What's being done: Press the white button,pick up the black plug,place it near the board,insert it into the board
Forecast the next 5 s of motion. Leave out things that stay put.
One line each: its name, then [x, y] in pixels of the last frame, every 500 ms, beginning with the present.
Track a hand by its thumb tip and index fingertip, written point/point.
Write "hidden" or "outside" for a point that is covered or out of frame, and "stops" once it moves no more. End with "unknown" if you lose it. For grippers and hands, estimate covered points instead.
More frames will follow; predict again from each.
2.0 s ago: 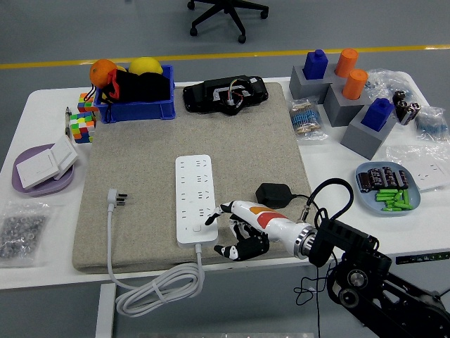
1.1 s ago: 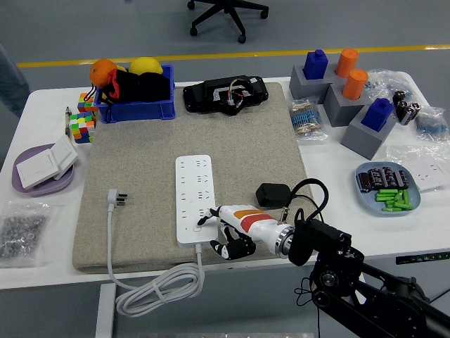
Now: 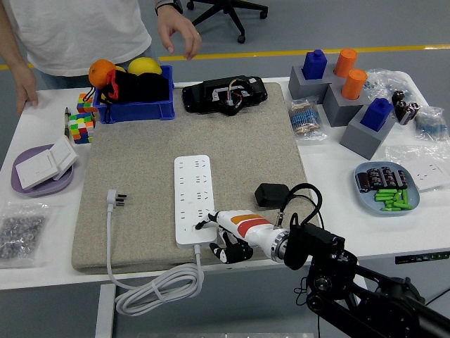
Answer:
white and black robot hand: [211, 246]/[197, 227] [205, 230]/[191, 211] [226, 197]/[212, 182] [245, 215]/[240, 171] [256, 213]/[257, 166] [263, 207]/[266, 169] [268, 197]/[272, 167] [271, 201]/[277, 176] [274, 202]/[279, 180] [276, 201]/[276, 182] [275, 201]/[273, 183]
human hand on the left: [35, 104]/[20, 113] [55, 58]/[42, 62] [96, 40]/[89, 40] [100, 43]/[94, 47] [101, 45]/[97, 49] stops
human hand on the right: [171, 51]/[187, 57] [168, 153]/[217, 161] [172, 168]/[213, 165] stops

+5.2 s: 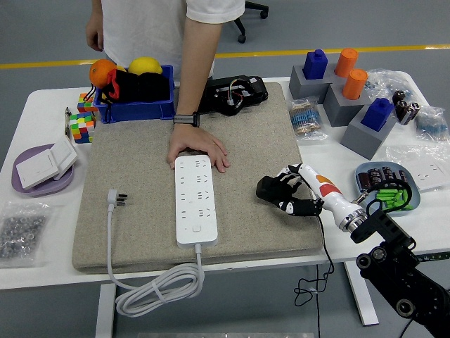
black power adapter plug: [274, 191] [247, 175] [214, 192] [206, 200] [208, 203] [210, 204] [210, 203] [211, 203] [210, 203] [206, 202] [208, 200]
white and black robot hand: [274, 201]/[271, 184] [249, 189]/[248, 165] [219, 204]/[212, 180] [211, 212]/[203, 188] [213, 214]/[204, 190] [215, 214]/[206, 190] [216, 214]/[207, 190] [218, 213]/[209, 189] [216, 214]/[208, 191] [213, 213]/[203, 189] [215, 211]/[205, 187]
human hand on the left: [101, 47]/[98, 51] [102, 49]/[97, 52] [45, 81]/[34, 82] [32, 98]/[29, 90] stops

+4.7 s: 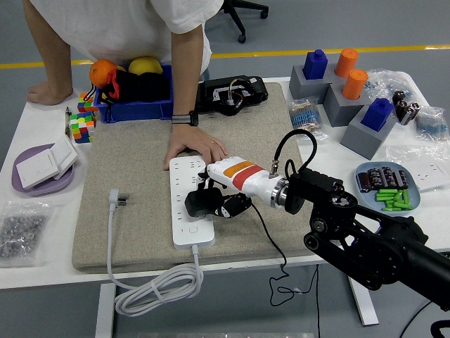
black power adapter plug: [204, 201] [210, 200] [212, 202] [210, 202] [207, 205] [205, 205] [201, 206] [200, 207] [203, 208] [207, 209] [210, 210]
white and black robot hand: [211, 212]/[201, 188] [217, 210]/[207, 187] [218, 211]/[208, 189] [216, 212]/[206, 189] [213, 214]/[203, 192] [211, 214]/[201, 192] [211, 213]/[197, 193] [214, 212]/[197, 195] [221, 212]/[204, 196] [225, 213]/[209, 197] [226, 211]/[210, 196]

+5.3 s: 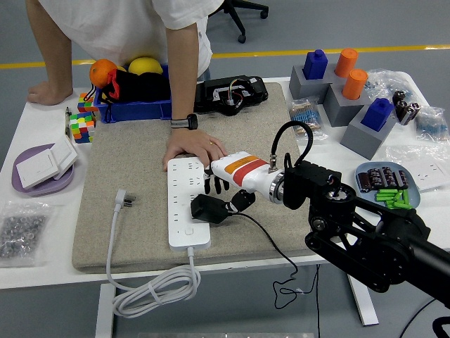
black power adapter plug: [210, 209] [210, 209] [210, 209] [210, 209] [210, 209] [208, 209] [205, 208] [202, 209] stops
white and black robot hand: [224, 207]/[207, 193] [214, 214]/[198, 195] [197, 229]/[184, 202] [196, 235]/[186, 200] [201, 238]/[192, 208] [199, 241]/[190, 212] [191, 242]/[183, 211] [186, 247]/[176, 215] [179, 254]/[168, 222] [172, 251]/[160, 219] [187, 204]/[173, 163]

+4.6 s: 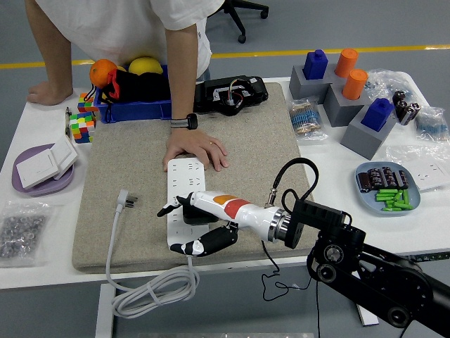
white and black robot hand: [171, 247]/[158, 215] [191, 193]/[177, 151] [286, 136]/[285, 95] [328, 128]/[333, 94] [360, 120]/[365, 96] [376, 117]/[380, 99] [382, 118]/[385, 102] [387, 116]/[389, 102] [390, 115]/[391, 101] [389, 117]/[391, 104] [388, 119]/[391, 104]
human hand on the left: [31, 100]/[29, 90] [31, 100]/[29, 90] [24, 62]/[20, 69] outside outside outside outside outside outside outside outside
human hand on the right: [165, 170]/[206, 169] [165, 170]/[207, 169] [138, 83]/[166, 78] outside outside outside outside outside outside outside outside

